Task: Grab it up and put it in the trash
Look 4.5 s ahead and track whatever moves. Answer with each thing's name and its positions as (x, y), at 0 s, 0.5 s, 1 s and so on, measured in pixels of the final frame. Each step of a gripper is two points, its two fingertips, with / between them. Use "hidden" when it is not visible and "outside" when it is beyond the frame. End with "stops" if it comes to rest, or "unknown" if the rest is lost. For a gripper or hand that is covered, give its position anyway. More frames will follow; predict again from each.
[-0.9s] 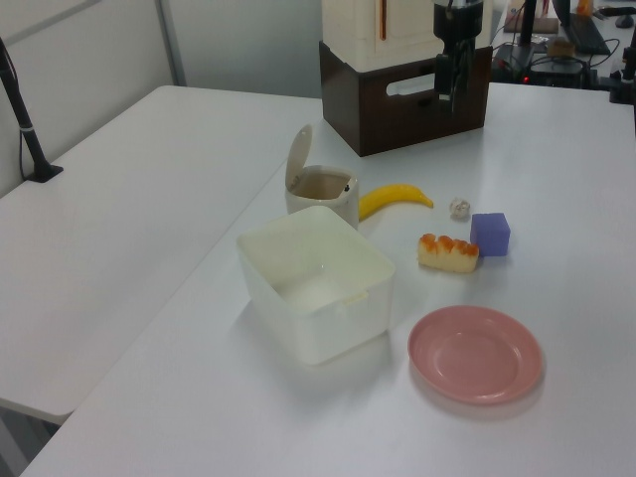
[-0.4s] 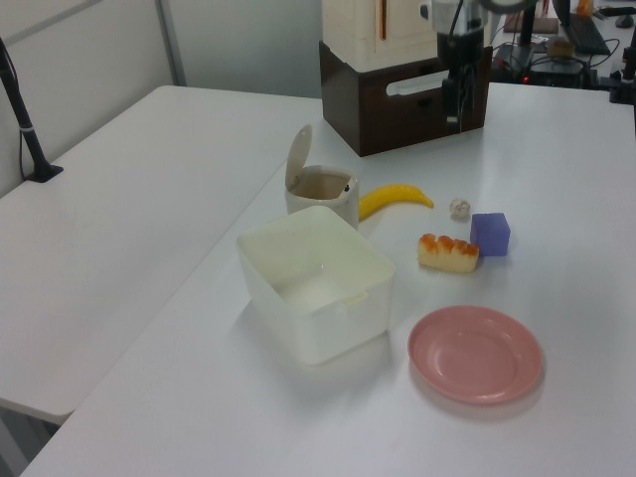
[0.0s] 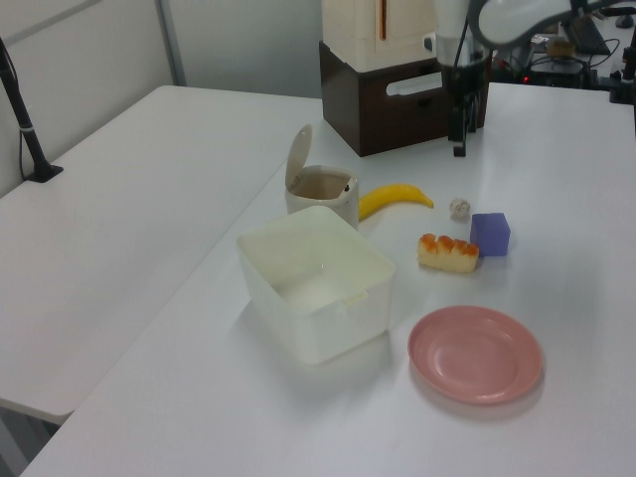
crumpled white paper ball: (459, 209) (459, 209) (459, 209) (449, 206) (412, 165) (383, 136) hidden hidden hidden hidden
gripper: (471, 135)/(461, 157) (472, 169)/(464, 192) (463, 194)/(456, 215) (454, 202)/(454, 205) (423, 162)/(423, 163) (370, 129)/(369, 130) (331, 156)/(319, 164) (371, 135)/(349, 151) (453, 85)/(437, 103) unknown

